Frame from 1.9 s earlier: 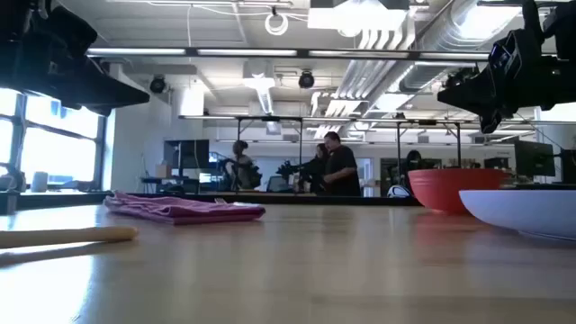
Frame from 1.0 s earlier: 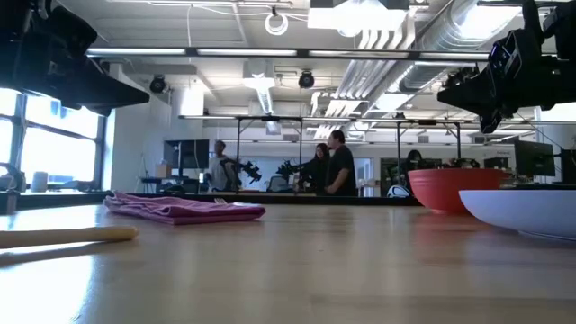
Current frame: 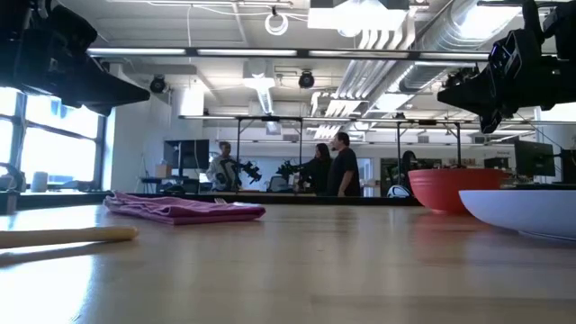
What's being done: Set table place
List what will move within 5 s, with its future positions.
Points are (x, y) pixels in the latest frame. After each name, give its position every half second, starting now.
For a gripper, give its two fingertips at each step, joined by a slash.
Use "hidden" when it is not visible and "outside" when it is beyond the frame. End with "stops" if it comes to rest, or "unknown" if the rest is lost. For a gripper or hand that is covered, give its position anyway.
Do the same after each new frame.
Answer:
robot's left gripper: (149, 94)/(149, 93) (149, 93)/(149, 92) (155, 80)/(155, 79) stops
robot's right gripper: (438, 99)/(438, 99) (438, 99)/(438, 99) (436, 84)/(436, 84) (433, 85)/(433, 85) (447, 97)/(447, 97) (448, 137)/(455, 137) (443, 156)/(453, 157) (471, 183)/(480, 184) (442, 155)/(450, 157) (453, 168)/(462, 170) (453, 184)/(463, 185)

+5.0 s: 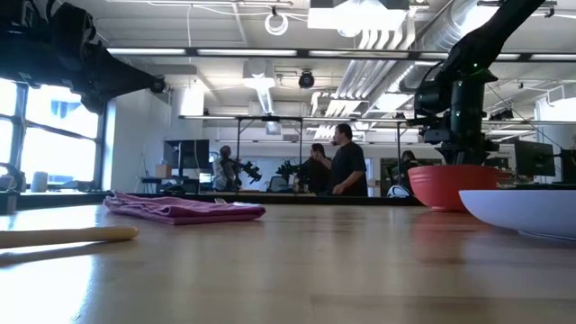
red bowl: (455, 187) (456, 189) (457, 190) (456, 190) (440, 181) (462, 96) (530, 78) (564, 146) (570, 168) stops
robot's right gripper: (453, 184)/(463, 185) (438, 170)/(446, 171) (454, 170)/(461, 170) (454, 184)/(462, 184) (454, 183)/(454, 183) (474, 109)/(474, 109) (558, 92)/(558, 92) outside outside outside (559, 103)/(566, 105)

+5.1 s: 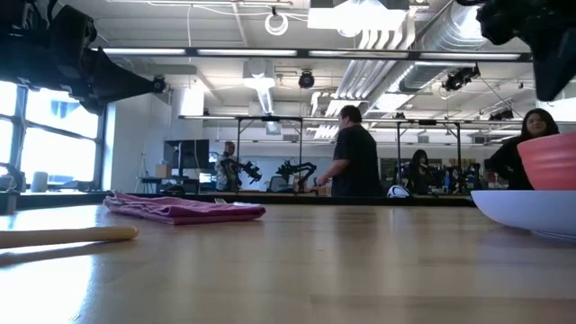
red bowl: (573, 170) (573, 170) (573, 170) (568, 170) (528, 171) (486, 172) (478, 173) stops
pale lavender plate: (558, 212) (558, 212) (558, 212) (548, 212) (521, 211) (496, 210) (491, 210) stops
robot's right gripper: (543, 102)/(544, 103) (477, 141)/(477, 141) (495, 180)/(495, 180) (470, 206)/(470, 206) (400, 203)/(400, 203) (376, 195)/(376, 195) (416, 127)/(416, 127) (527, 171)/(527, 171) (552, 189)/(552, 189) (555, 190)/(555, 190) (553, 201)/(553, 201)

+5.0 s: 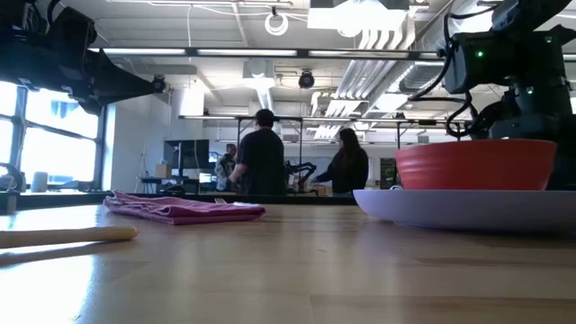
red bowl: (476, 173) (449, 171) stops
pale lavender plate: (488, 210) (461, 209) stops
folded purple cloth napkin: (183, 210) (183, 210) (183, 210) (183, 210) (183, 210) (183, 210) (117, 212) (100, 212) (82, 212) (65, 212) (65, 212)
robot's left gripper: (155, 87)/(155, 86) (155, 87)/(155, 86) (173, 46)/(173, 46) (216, 129)/(216, 129) (222, 180)/(222, 180) (218, 214)/(218, 214) (123, 225)/(123, 225) (122, 169)/(122, 169) (95, 204)/(95, 204) (81, 180)/(81, 180) (75, 202)/(75, 202)
robot's right gripper: (553, 201)/(553, 201) (519, 198)/(519, 198) (441, 98)/(441, 98) (409, 33)/(409, 33) (410, 28)/(410, 28) stops

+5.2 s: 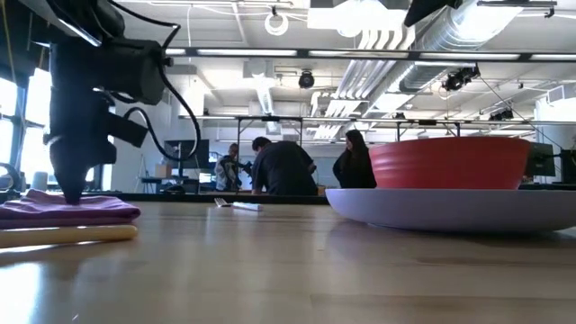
red bowl: (449, 171) (449, 171) (449, 171) (449, 171) (449, 171) (449, 171) (449, 171) (438, 171) (424, 171) (410, 171) (408, 171)
pale lavender plate: (461, 209) (461, 209) (461, 209) (461, 209) (461, 209) (461, 209) (461, 209) (451, 209) (439, 208) (426, 208) (424, 208)
robot's left gripper: (81, 207)/(81, 207) (131, 207)/(131, 207) (154, 165)/(154, 165) (77, 198)/(77, 198) outside (96, 118)/(96, 118) (150, 108)/(150, 108) (166, 110)/(166, 110) (166, 111)/(166, 111) (191, 102)/(191, 102) (220, 127)/(216, 128)
robot's right gripper: (407, 26)/(407, 26) (403, 24)/(403, 24) (403, 24)/(403, 24) (404, 27)/(404, 27) (404, 27)/(404, 27) (496, 103)/(496, 103) (534, 162)/(534, 162) (550, 188)/(550, 188) (528, 197)/(528, 197) (455, 123)/(455, 123) (420, 80)/(420, 80)

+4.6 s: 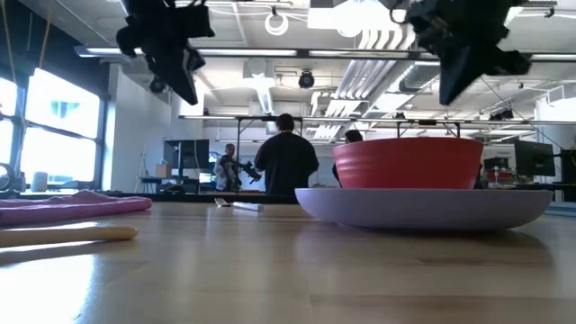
white-handled fork: (239, 205) (239, 205) (239, 205) (239, 205) (239, 205) (239, 205) (239, 205) (239, 205) (236, 205) (228, 185) (230, 164)
robot's left gripper: (199, 105)/(199, 105) (236, 121)/(232, 122) (249, 128)/(247, 128) (254, 154)/(241, 155) (255, 180)/(242, 181) (253, 192)/(241, 192) (251, 202)/(240, 204) (246, 208)/(235, 209) (237, 213)/(235, 213) (225, 190)/(224, 190) (233, 168)/(233, 168)
robot's right gripper: (444, 107)/(444, 107) (420, 81)/(420, 81) (422, 77)/(422, 77) (420, 67)/(420, 67) (419, 67)/(419, 67) (419, 67)/(419, 67) (419, 67)/(419, 67) (419, 66)/(419, 66) (419, 66)/(419, 66) (415, 64)/(415, 64) (413, 64)/(413, 64)

